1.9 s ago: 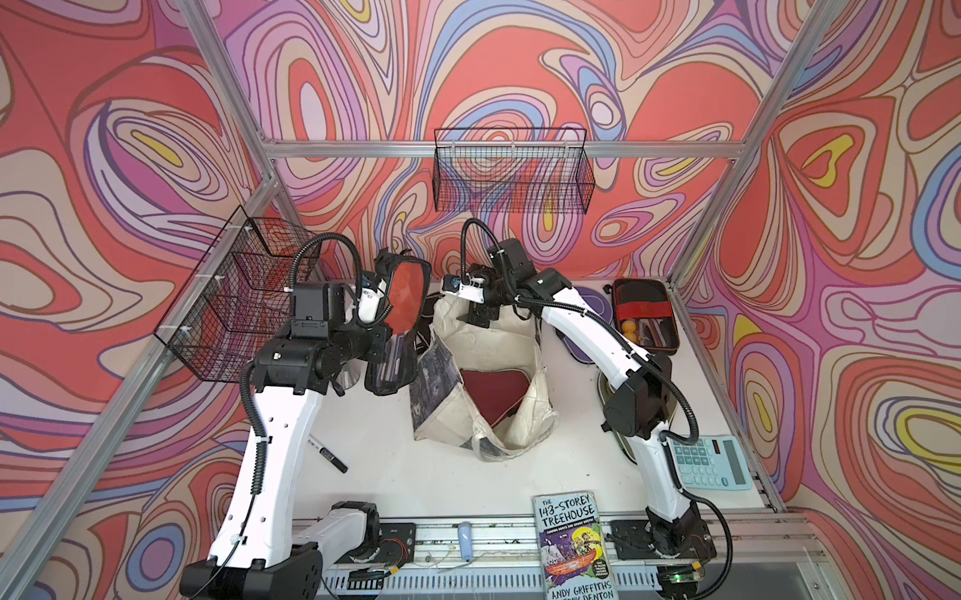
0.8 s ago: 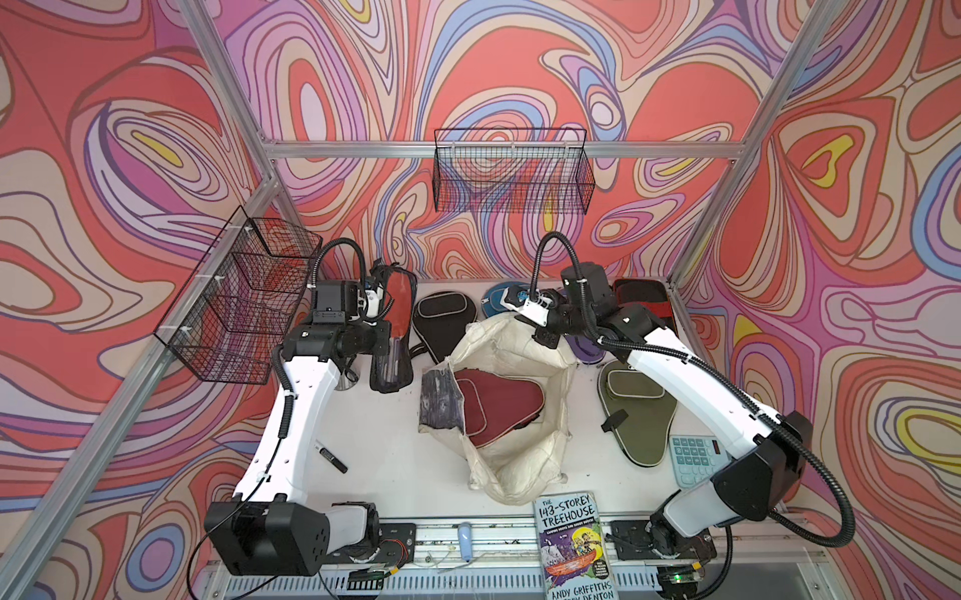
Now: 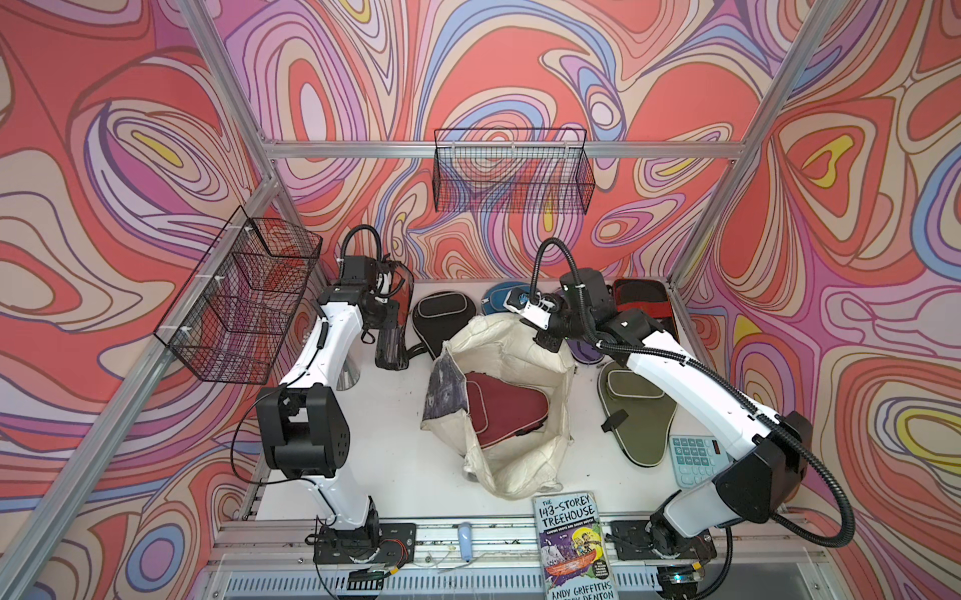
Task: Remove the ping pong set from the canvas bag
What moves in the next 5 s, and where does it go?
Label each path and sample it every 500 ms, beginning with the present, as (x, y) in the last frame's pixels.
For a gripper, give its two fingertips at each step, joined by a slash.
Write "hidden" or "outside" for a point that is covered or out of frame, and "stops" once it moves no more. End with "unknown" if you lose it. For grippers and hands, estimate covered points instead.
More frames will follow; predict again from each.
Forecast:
robot's left gripper: (385, 318)/(391, 318) (382, 317)/(388, 317) (380, 316)/(385, 316) (374, 313)/(383, 315) (360, 315)/(377, 319) (355, 315)/(380, 322) (351, 312)/(378, 321) (348, 309)/(378, 318) (390, 280)/(429, 294) (446, 307)/(482, 329) (457, 334)/(487, 352)

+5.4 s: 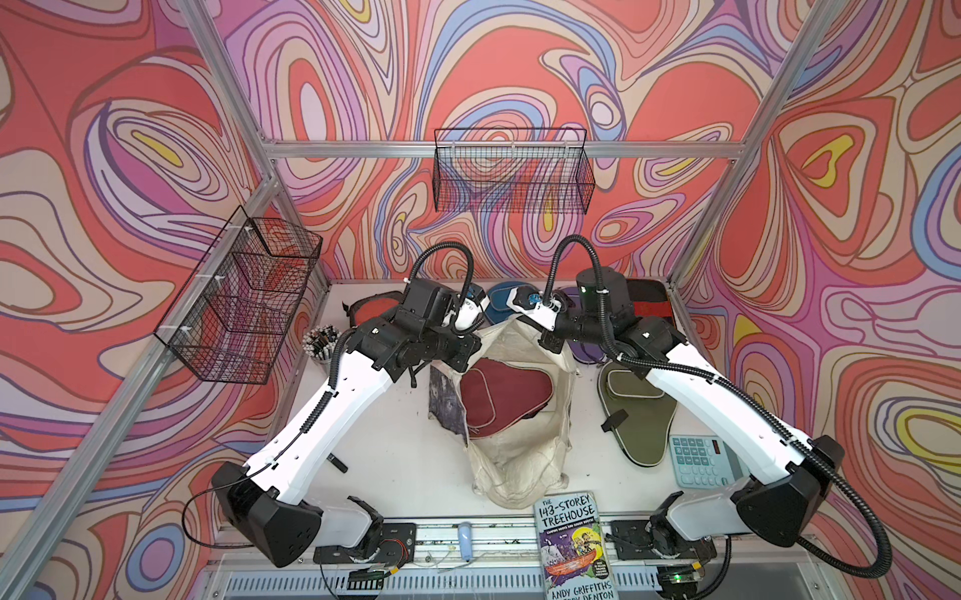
maroon paddle case: (502, 394) (499, 394) (497, 394) (499, 394) (503, 397) (510, 399) (512, 397) (516, 397) (525, 397) (527, 377) (532, 348)
cream canvas bag: (506, 411) (510, 414) (510, 414) (510, 413) (514, 408) (519, 397) (518, 391) (520, 386) (532, 388) (531, 384) (535, 378)
robot's left gripper: (476, 344)/(479, 346) (471, 343)/(472, 343) (473, 339)/(474, 340) (478, 345)/(479, 346) (487, 346)/(488, 347) (494, 349)/(495, 350) (493, 350)/(494, 351) (493, 350)/(494, 351) (497, 352)/(498, 353) (493, 358)/(494, 359) (473, 330)/(481, 335)
robot's right gripper: (517, 316)/(517, 316) (509, 365)/(522, 314) (502, 444)/(512, 402) (484, 409)/(506, 381) (487, 386)/(512, 363) (486, 387)/(506, 367) (485, 384)/(496, 371) (495, 377)/(495, 377) (520, 372)/(520, 372) (525, 354)/(525, 354) (544, 325)/(544, 325)

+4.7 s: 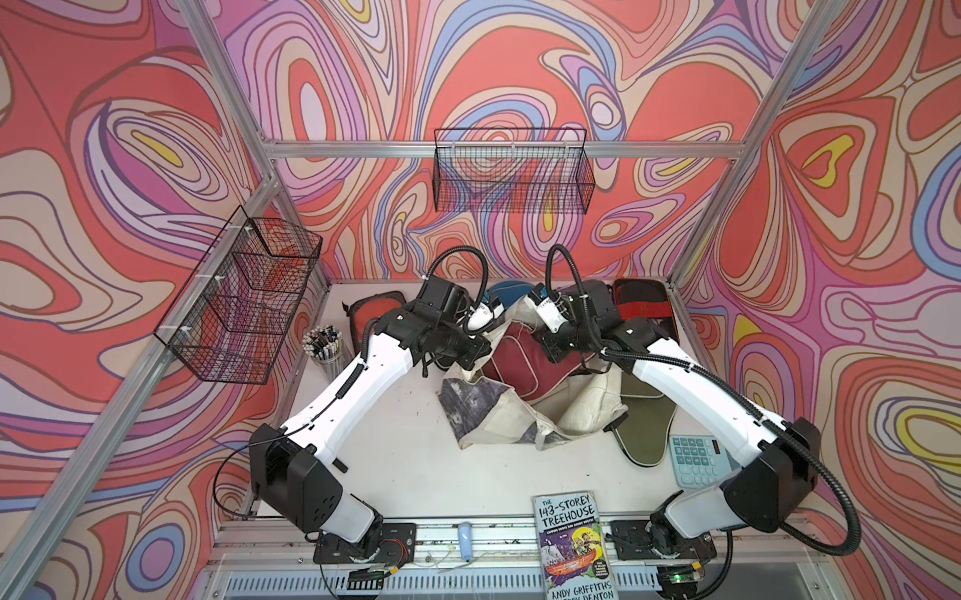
maroon paddle case: (529, 361) (534, 337) (534, 310) (518, 295) (503, 296) (500, 307) (502, 331) (511, 337) (511, 283) (500, 264) (488, 259)
robot's left gripper: (488, 350)/(489, 351) (448, 314)/(468, 325) (442, 318)/(472, 336) (453, 322)/(482, 341) (468, 321)/(478, 329) (462, 333)/(468, 339) (463, 351)/(467, 360) (457, 348)/(462, 358) (406, 310)/(445, 346) (451, 300)/(477, 321) (470, 283)/(479, 297)
robot's right gripper: (534, 335)/(534, 335) (547, 319)/(547, 319) (547, 295)/(547, 295) (540, 263)/(540, 263) (526, 270)/(526, 270) (517, 283)/(534, 256) (521, 324)/(529, 280) (518, 343)/(517, 337) (524, 295)/(526, 288) (509, 270)/(510, 266) (502, 265)/(503, 260)

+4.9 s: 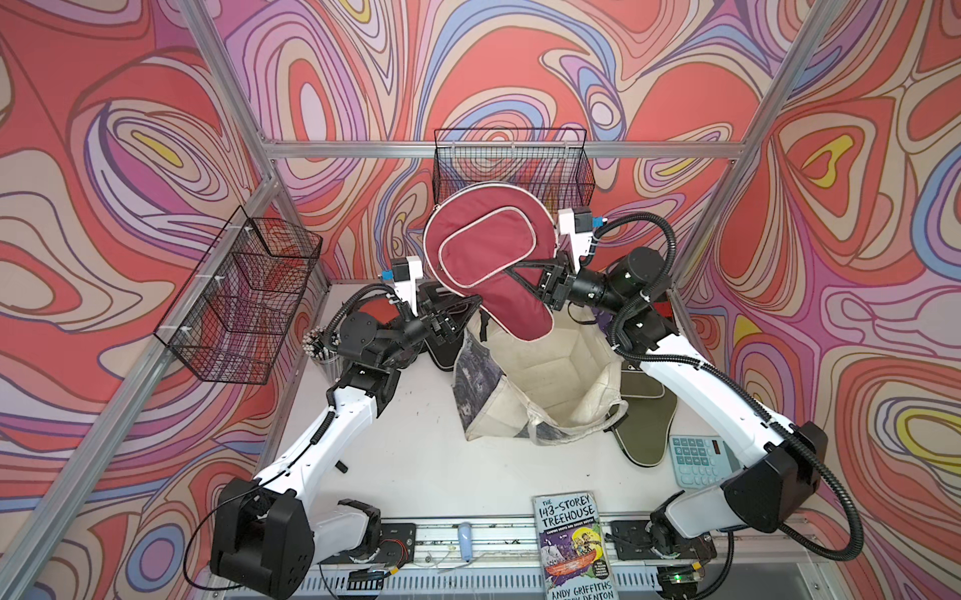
maroon paddle case: (490, 258) (481, 261) (447, 292) (407, 359) (414, 406) (415, 409) (416, 405) (417, 402) (418, 411) stops
robot's left gripper: (468, 282)/(480, 298) (469, 286)/(473, 292) (435, 284)/(441, 289) (381, 387)/(390, 390) (404, 402)/(412, 403) (402, 412)/(410, 411) (405, 409)/(412, 408) (398, 403)/(410, 400) (375, 407)/(400, 402) (361, 388)/(402, 382) (353, 364)/(397, 360)
robot's right gripper: (503, 266)/(504, 260) (494, 271)/(495, 267) (485, 276)/(501, 247) (496, 317)/(516, 287) (517, 311)/(539, 280) (515, 314)/(537, 283) (515, 313)/(537, 283) (516, 315)/(538, 284) (517, 316)/(538, 286) (536, 295)/(563, 268) (645, 296)/(683, 301)

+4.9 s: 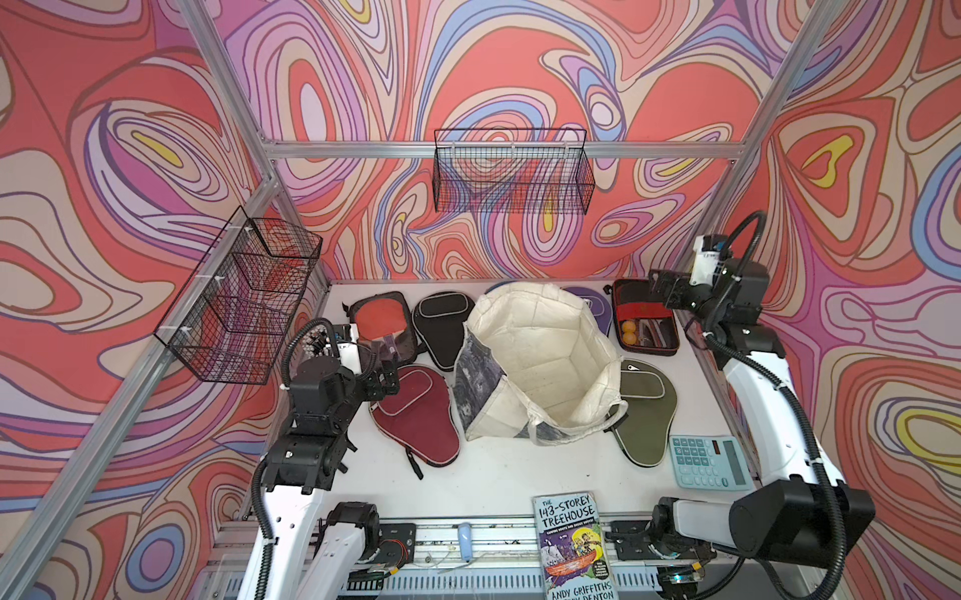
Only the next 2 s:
robot's left gripper: (350, 357)/(395, 354) (351, 390)/(391, 380) (353, 383)/(391, 375) (362, 370)/(399, 365) (362, 368)/(399, 364)
robot's right gripper: (649, 272)/(689, 275) (625, 362)/(660, 369) (619, 353)/(654, 359) (611, 345)/(646, 350) (607, 345)/(641, 349)

